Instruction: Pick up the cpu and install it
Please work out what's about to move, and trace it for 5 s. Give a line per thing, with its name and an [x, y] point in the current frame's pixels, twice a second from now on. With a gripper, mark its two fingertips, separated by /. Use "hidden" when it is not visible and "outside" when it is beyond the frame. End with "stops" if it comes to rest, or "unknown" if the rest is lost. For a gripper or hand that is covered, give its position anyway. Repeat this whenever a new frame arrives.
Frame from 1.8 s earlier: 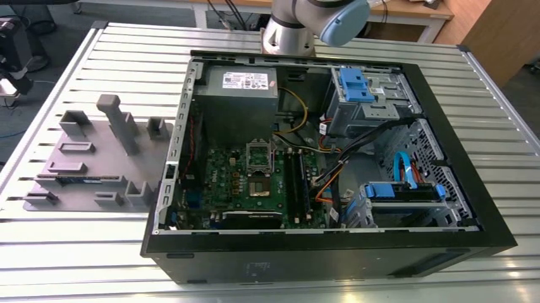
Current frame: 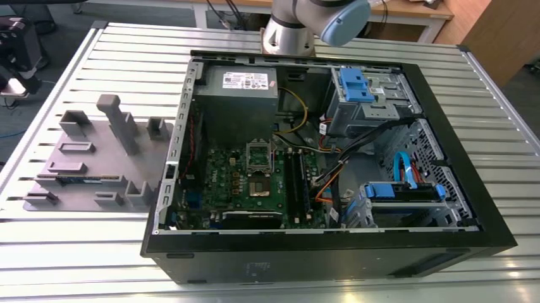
square silver CPU chip: [12, 88] [21, 88] [32, 88] [44, 88] [55, 88] [67, 88] [79, 89] [91, 89] [100, 89] [103, 87] [106, 85]
gripper: [47, 105]/[21, 105] [55, 105]/[29, 105] [64, 105]/[38, 105] [74, 105]/[49, 105] [85, 105]/[59, 105] [95, 105]/[70, 105] [106, 106]/[81, 105] [117, 106]/[92, 105] [128, 106]/[102, 105] [135, 106]/[110, 105] [135, 104]/[110, 104]

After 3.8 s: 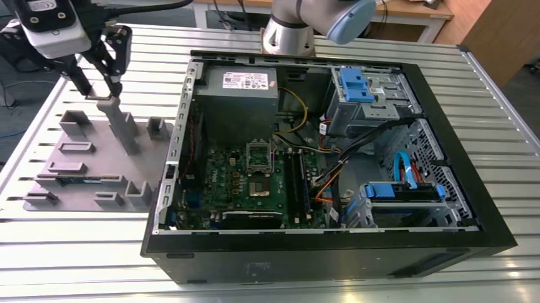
square silver CPU chip: [99, 89] [102, 88] [105, 86] [108, 84] [109, 83] [113, 83] [115, 83] [115, 83] [118, 83] [124, 84] [132, 84]
gripper: [123, 106]/[98, 105] [133, 106]/[108, 105] [135, 105]/[110, 105] [133, 101]/[108, 101] [133, 99]/[107, 99] [137, 99]/[111, 99] [139, 99]/[113, 99] [139, 99]/[113, 99] [142, 99]/[116, 99] [147, 99]/[121, 99] [154, 100]/[128, 99]

